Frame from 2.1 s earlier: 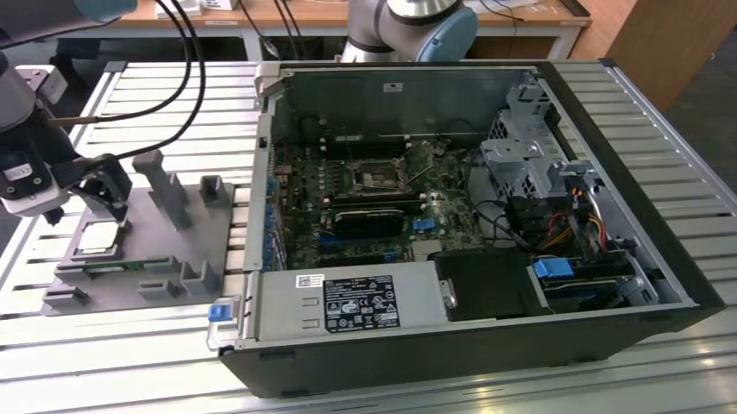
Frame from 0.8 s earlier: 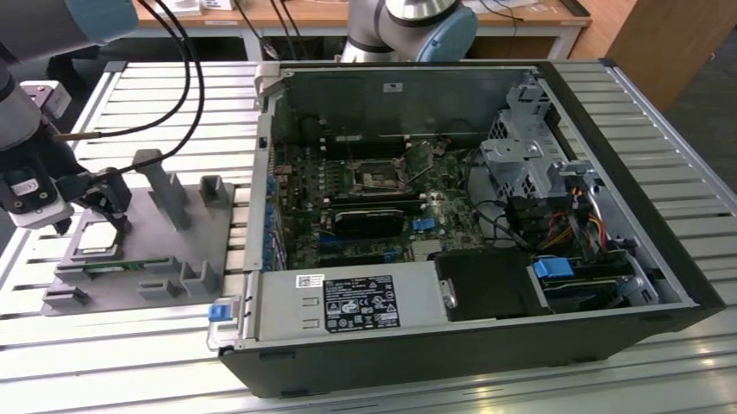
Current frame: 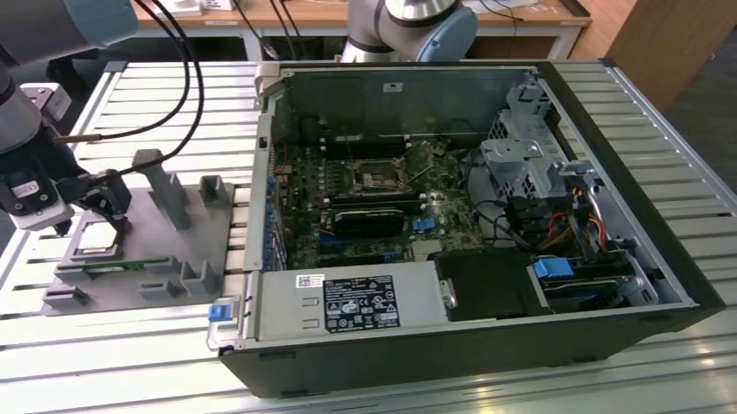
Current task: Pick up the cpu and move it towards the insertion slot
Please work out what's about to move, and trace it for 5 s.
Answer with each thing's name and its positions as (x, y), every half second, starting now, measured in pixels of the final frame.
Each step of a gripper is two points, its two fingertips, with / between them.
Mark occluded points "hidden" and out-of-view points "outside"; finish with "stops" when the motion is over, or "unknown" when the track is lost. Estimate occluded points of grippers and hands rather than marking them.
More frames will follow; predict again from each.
gripper: (118, 226)/(67, 229) (118, 227)/(67, 229) (117, 228)/(67, 230) (117, 229)/(67, 231) (118, 231)/(68, 233) (120, 233)/(70, 236) (120, 234)/(71, 236) (118, 236)/(75, 238) stops

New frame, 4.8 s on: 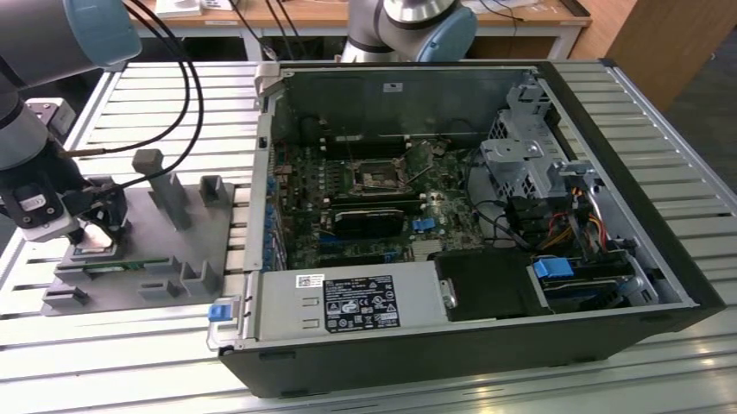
silver square CPU: (98, 236) (95, 234) (93, 231) (90, 229) (89, 228) (87, 227) stops
gripper: (114, 237)/(81, 238) (113, 235)/(79, 237) (110, 232)/(76, 234) (108, 230)/(74, 231) (107, 228)/(72, 230) stops

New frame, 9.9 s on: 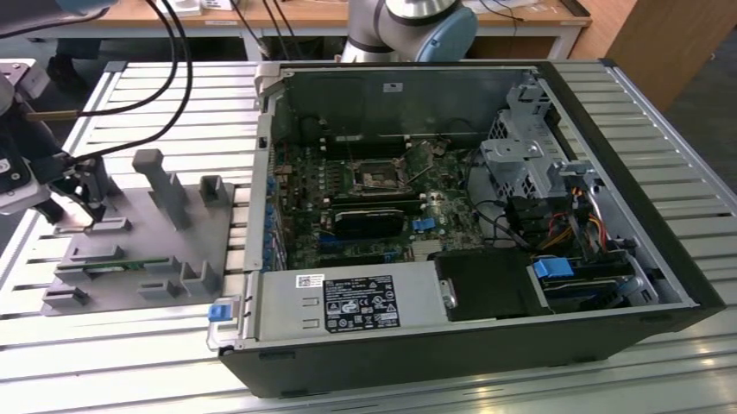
silver square CPU: (75, 215) (73, 214) (72, 212) (70, 210) (68, 208) (66, 206) (64, 204) (62, 202) (59, 200) (57, 197) (55, 195)
gripper: (96, 215)/(59, 217) (95, 214)/(58, 216) (94, 213)/(57, 214) (92, 211)/(55, 212) (90, 209)/(53, 210) (89, 207)/(51, 208) (87, 205)/(49, 207) (85, 203)/(47, 204) (83, 200)/(44, 202) (81, 198)/(41, 199) (78, 195)/(39, 196)

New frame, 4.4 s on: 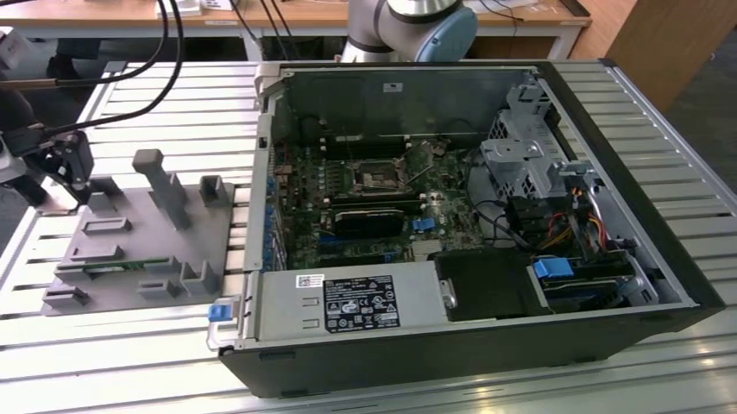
silver square CPU: (58, 198) (55, 196) (53, 193) (51, 191) (49, 189) (46, 187) (44, 184) (42, 182) stops
gripper: (81, 198)/(42, 199) (79, 196)/(40, 197) (77, 193)/(37, 195) (75, 191)/(35, 193) (73, 189)/(33, 190) (71, 187)/(31, 188) (69, 184)/(28, 185) (67, 182)/(26, 183) stops

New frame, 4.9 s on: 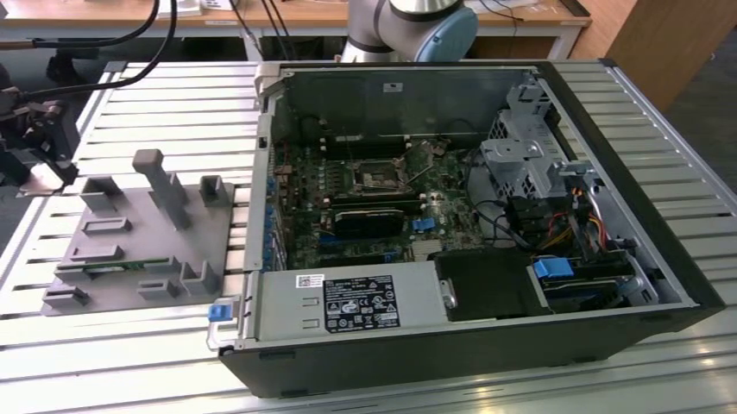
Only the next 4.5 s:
silver square CPU: (40, 178) (36, 174) (32, 170) (28, 165) (26, 163) (24, 160) (22, 158) (20, 156) stops
gripper: (67, 178)/(25, 179) (63, 173)/(21, 174) (59, 168)/(16, 169) (56, 164)/(12, 166) (54, 162)/(10, 163) (52, 160)/(8, 161) (50, 158)/(6, 159) (49, 156)/(4, 157) (47, 154)/(2, 155) (45, 151)/outside

